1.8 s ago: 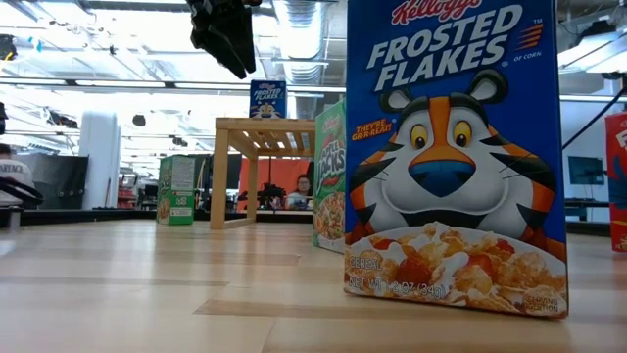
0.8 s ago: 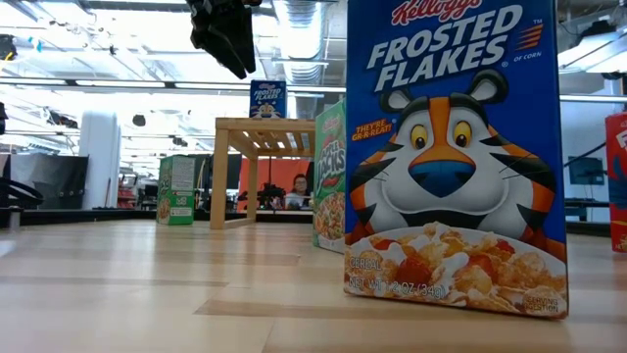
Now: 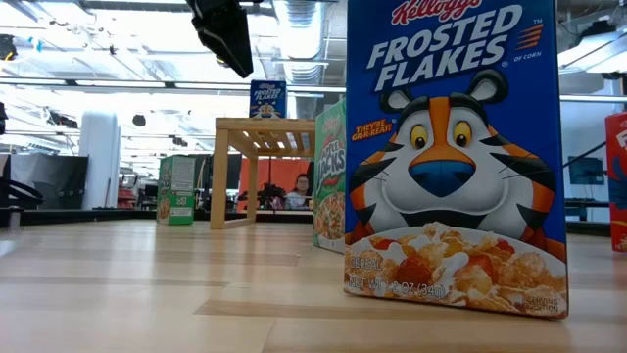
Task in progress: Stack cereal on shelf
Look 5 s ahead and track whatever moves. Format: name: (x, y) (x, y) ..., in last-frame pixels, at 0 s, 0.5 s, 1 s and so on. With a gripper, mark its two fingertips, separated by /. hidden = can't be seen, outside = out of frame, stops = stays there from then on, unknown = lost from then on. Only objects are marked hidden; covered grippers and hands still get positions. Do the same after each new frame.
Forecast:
robot's right gripper: (425, 107)/(442, 109) (419, 107)/(436, 108) (423, 105)/(440, 106) (440, 83)/(456, 87) (451, 62)/(465, 78) (436, 68)/(459, 90) (420, 80)/(449, 104) (448, 86)/(488, 108) (447, 112)/(490, 130) (446, 125)/(492, 142) (439, 136)/(503, 155)

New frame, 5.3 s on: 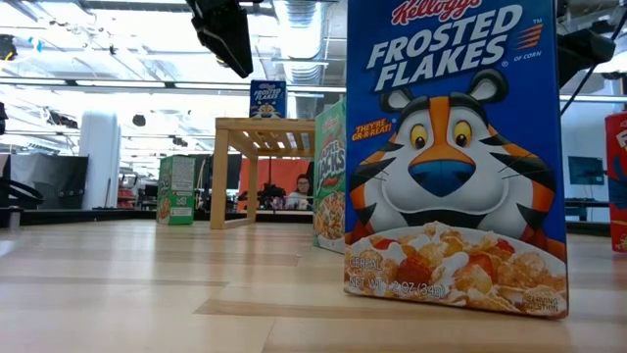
green Apple Jacks cereal box: hidden hidden hidden hidden hidden hidden (351, 59) (351, 79) (355, 91) (355, 95) (352, 98)
robot's right gripper: (442, 143)/(501, 160) (453, 153)/(499, 166) (464, 156)/(497, 165) (452, 136)/(473, 145) (397, 52)/(409, 67) (373, 37)/(377, 47) (352, 45)/(352, 45) (348, 75)/(346, 74) (353, 80)/(352, 79) (347, 92)/(346, 91) (347, 91)/(345, 90)

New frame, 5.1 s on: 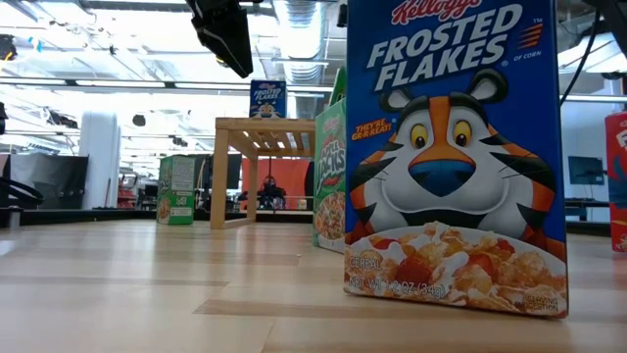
robot's right gripper: (347, 91)/(345, 90) (341, 88)/(340, 86) (340, 88)/(341, 86) (350, 63)/(351, 62) (407, 54)/(413, 62) (450, 64)/(463, 73) (535, 90)/(562, 94) (593, 116)/outside (620, 152)/outside (618, 141)/outside (623, 141)/outside

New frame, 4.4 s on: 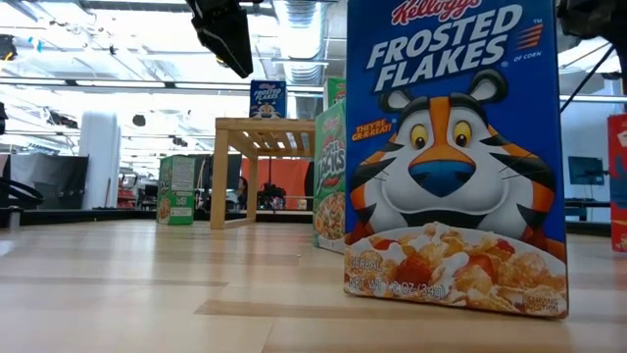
red Froot Loops cereal box: (624, 182) (623, 182) (622, 182) (621, 182) (620, 182) (593, 135) (551, 55) hidden hidden hidden hidden
robot's right gripper: (617, 141)/outside (623, 142)/outside (621, 150)/outside (619, 162)/outside outside (617, 142)/outside (515, 51)/(519, 65) (444, 57)/(443, 63) (428, 59)/(423, 60) (431, 80)/(423, 80) (427, 85)/(417, 86)

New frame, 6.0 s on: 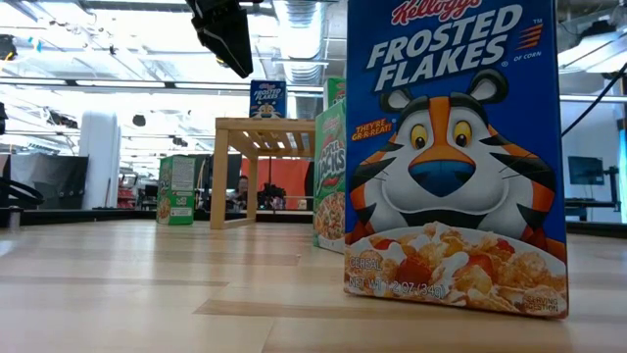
robot's right gripper: (421, 88)/(410, 87) (421, 88)/(411, 86) (418, 65)/(411, 63) (427, 28)/(422, 40) (443, 38)/(438, 52) (444, 60)/(436, 77) (464, 88)/(455, 105) (469, 119)/(462, 134) (467, 136)/(462, 152) stops

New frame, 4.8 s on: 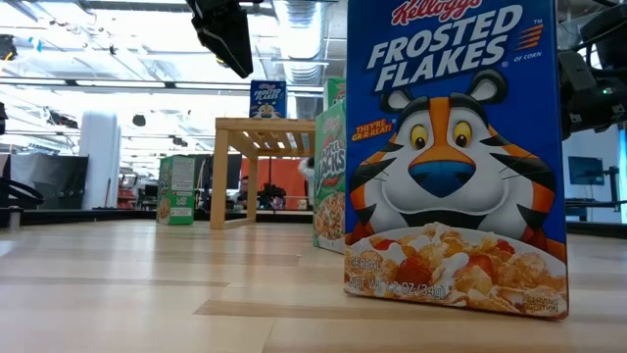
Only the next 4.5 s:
robot's left gripper: (247, 76)/(250, 74) (266, 63)/(268, 63) (293, 32)/(288, 27) (315, 16)/(298, 17) (330, 70)/(305, 75) (356, 75)/(322, 86) (367, 91)/(330, 108) (365, 104)/(326, 121) (372, 129)/(336, 147) (362, 136)/(338, 147)

